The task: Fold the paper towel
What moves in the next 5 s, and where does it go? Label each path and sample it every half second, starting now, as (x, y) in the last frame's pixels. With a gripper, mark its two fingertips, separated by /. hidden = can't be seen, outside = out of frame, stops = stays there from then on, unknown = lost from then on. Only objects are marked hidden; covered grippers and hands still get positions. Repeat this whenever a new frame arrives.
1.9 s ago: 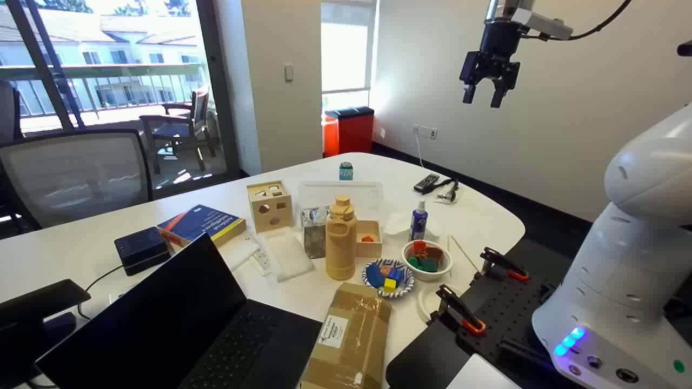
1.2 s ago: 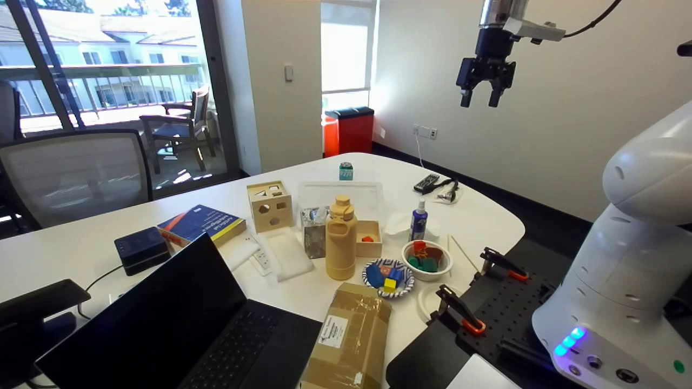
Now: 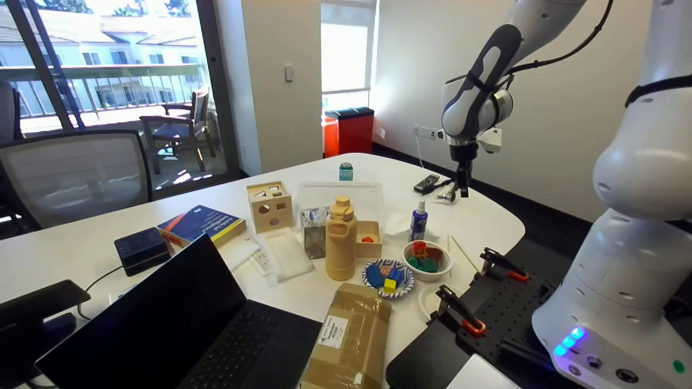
gripper: (468, 183)/(465, 196) (461, 200)/(459, 211) (451, 211)/(448, 222) (449, 221)/(442, 232) (448, 222)/(440, 233) (442, 226)/(433, 236) (438, 233)/(431, 241) (434, 236)/(433, 238) (439, 230)/(438, 231) (436, 230)/(436, 230) (433, 237)/(433, 237)

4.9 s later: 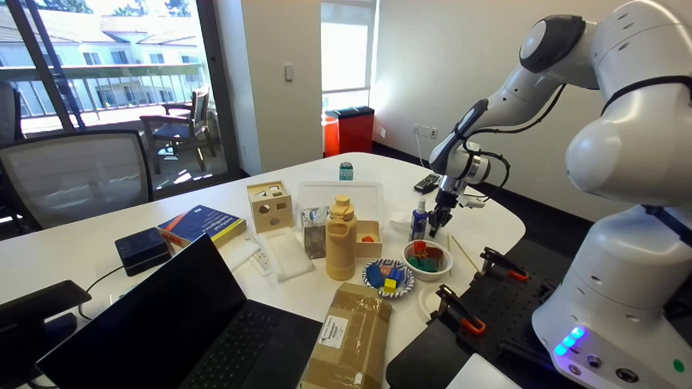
gripper: (433, 237)/(433, 237) (434, 233)/(434, 233) (435, 228)/(434, 228) (439, 225)/(430, 223) (451, 210)/(434, 208) (454, 220)/(436, 219) (453, 228)/(434, 225) (445, 228)/(433, 226) (437, 227)/(436, 227) (445, 223)/(443, 223) (453, 220)/(452, 220)

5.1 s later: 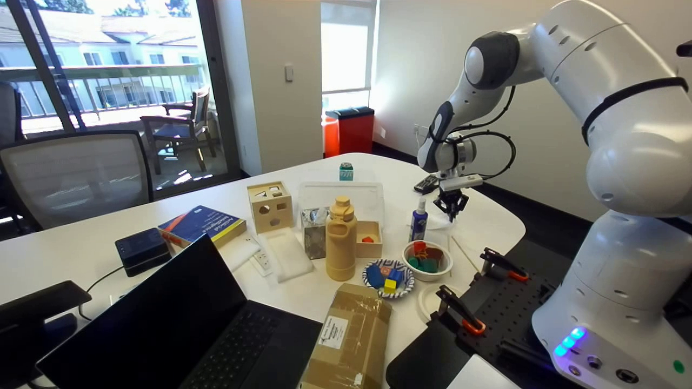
gripper: (454, 221)/(453, 221) (459, 222)/(458, 222) (460, 218)/(459, 219) (455, 221)/(454, 222) (450, 223)/(449, 224) (444, 221)/(443, 222) (437, 221)/(436, 221) (432, 220)/(431, 221) (429, 223)/(428, 224) (425, 224)/(425, 225) (421, 223)/(421, 224)

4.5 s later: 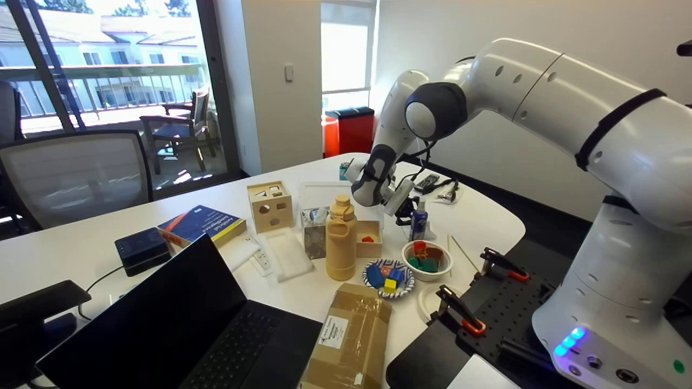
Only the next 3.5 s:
gripper: (425, 224)/(424, 225) (421, 223)/(420, 224) (416, 223)/(416, 224) (413, 222)/(407, 231) (413, 216)/(400, 233) (417, 213)/(401, 228) (422, 205)/(404, 218) (427, 194)/(409, 203)

